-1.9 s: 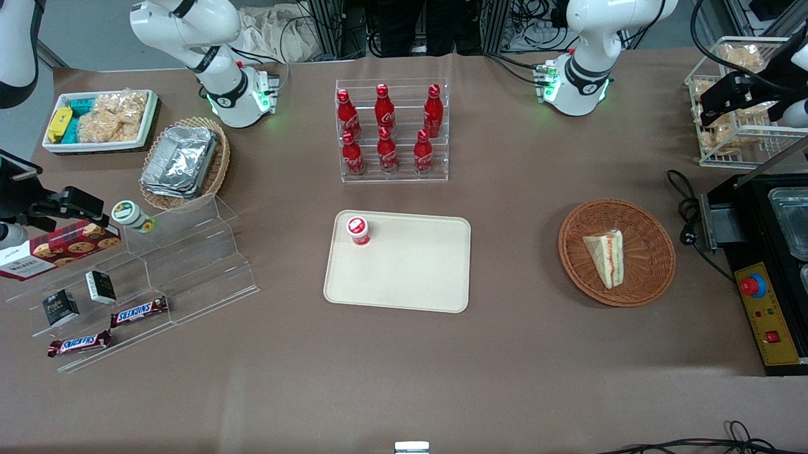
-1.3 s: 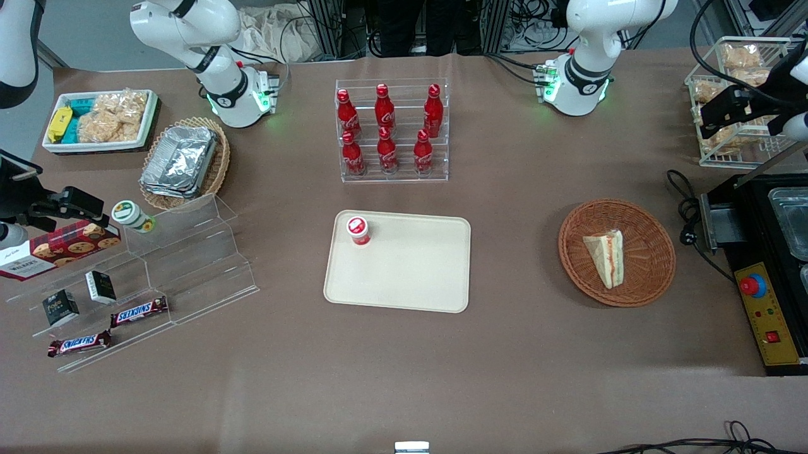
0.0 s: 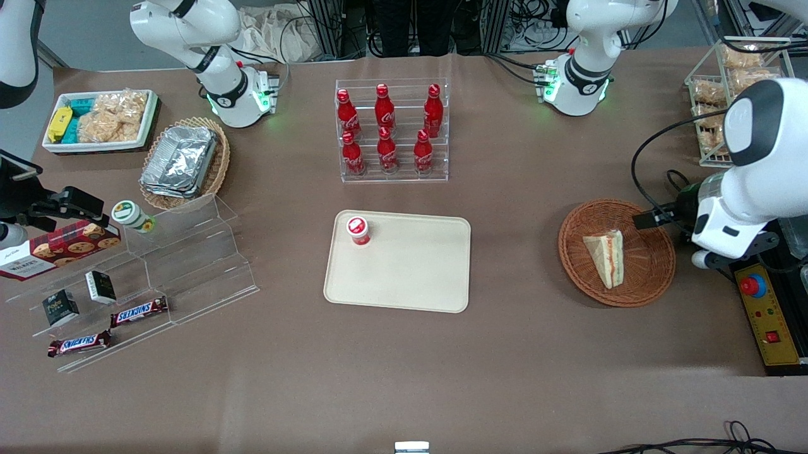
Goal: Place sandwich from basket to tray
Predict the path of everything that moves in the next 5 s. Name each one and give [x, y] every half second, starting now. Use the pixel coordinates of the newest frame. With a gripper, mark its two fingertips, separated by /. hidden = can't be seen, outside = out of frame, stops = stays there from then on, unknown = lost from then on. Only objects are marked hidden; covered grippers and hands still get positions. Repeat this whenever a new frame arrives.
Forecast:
wrapped triangular sandwich: [606, 257] [606, 257] [606, 257] [606, 257] [606, 257] [606, 258] [612, 259] [606, 239] [584, 200] [520, 197] [439, 247]
gripper: [638, 227]/[678, 212] [613, 251]/[646, 235] [602, 252]/[633, 237] [594, 252]/[624, 238] [593, 254]/[622, 241] [592, 253]/[616, 243] [598, 253]/[614, 246] [630, 233]/[650, 226] [618, 179]/[643, 175] [492, 155]/[519, 156] [428, 222]/[452, 226]

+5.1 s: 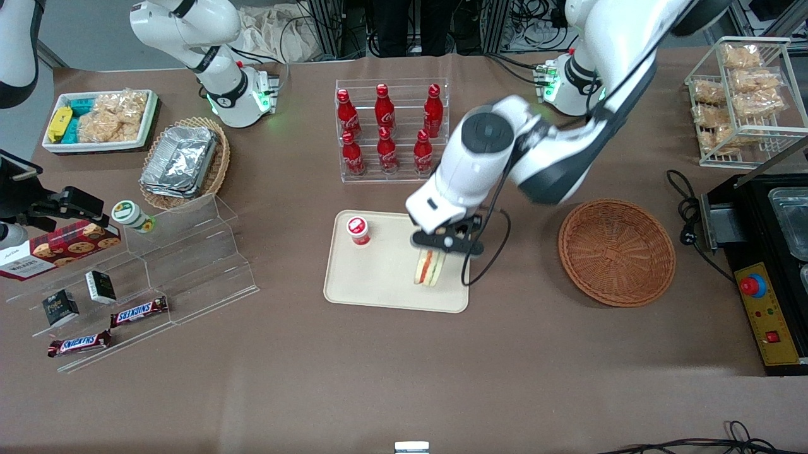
wrapped triangular sandwich: [431, 264] [446, 290] [446, 290] [441, 285] [437, 280] [432, 275] stops
gripper: [424, 237]/[447, 241] [438, 273]/[457, 274] [432, 271]/[452, 271] [424, 267]/[444, 265] [419, 268]/[453, 263] [450, 253]/[490, 245] [540, 233]/[590, 222] [641, 211]/[697, 204] [714, 182]/[773, 180] stops

